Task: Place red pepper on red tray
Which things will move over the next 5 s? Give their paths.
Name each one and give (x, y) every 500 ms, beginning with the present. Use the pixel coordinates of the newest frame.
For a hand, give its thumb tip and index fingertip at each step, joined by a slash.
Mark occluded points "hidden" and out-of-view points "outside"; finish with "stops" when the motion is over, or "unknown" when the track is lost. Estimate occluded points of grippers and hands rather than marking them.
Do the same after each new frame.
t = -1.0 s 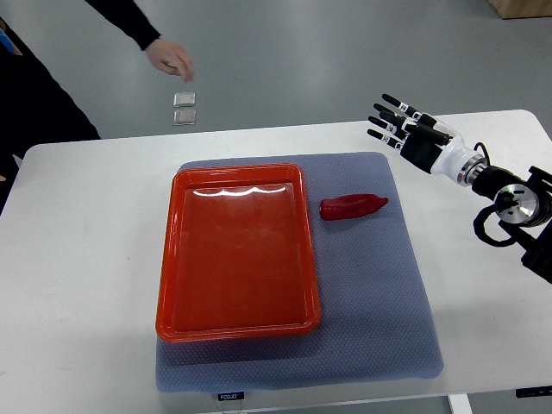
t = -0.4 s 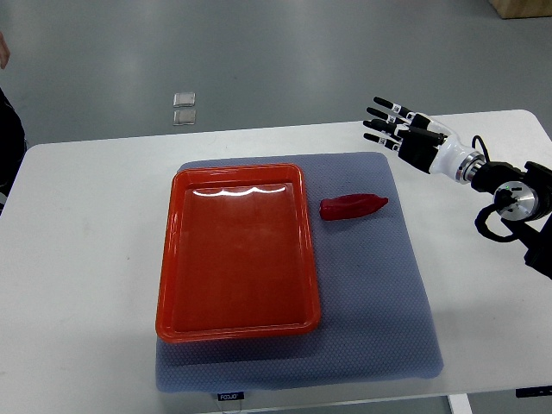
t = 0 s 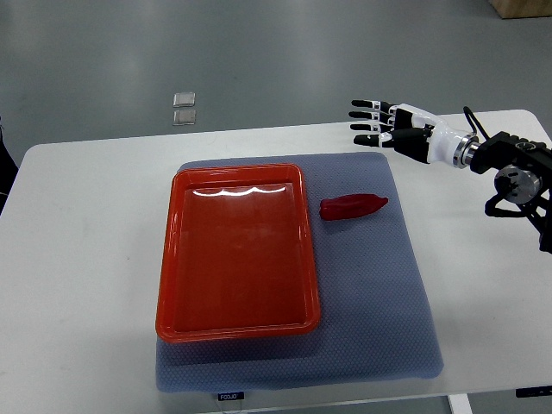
red pepper: (352, 207) (352, 207) (352, 207) (349, 197) (346, 186) (250, 194) (229, 247) stops
right black and white robot hand: (383, 144)/(354, 140) (360, 197)/(346, 158) (362, 217)/(339, 179) (356, 207)/(339, 177) (350, 196)/(338, 174) (256, 203)/(242, 179) (245, 250)/(205, 222) (282, 195)/(248, 164) (341, 141)/(313, 140) (360, 141)/(331, 146) (371, 141)/(341, 150)

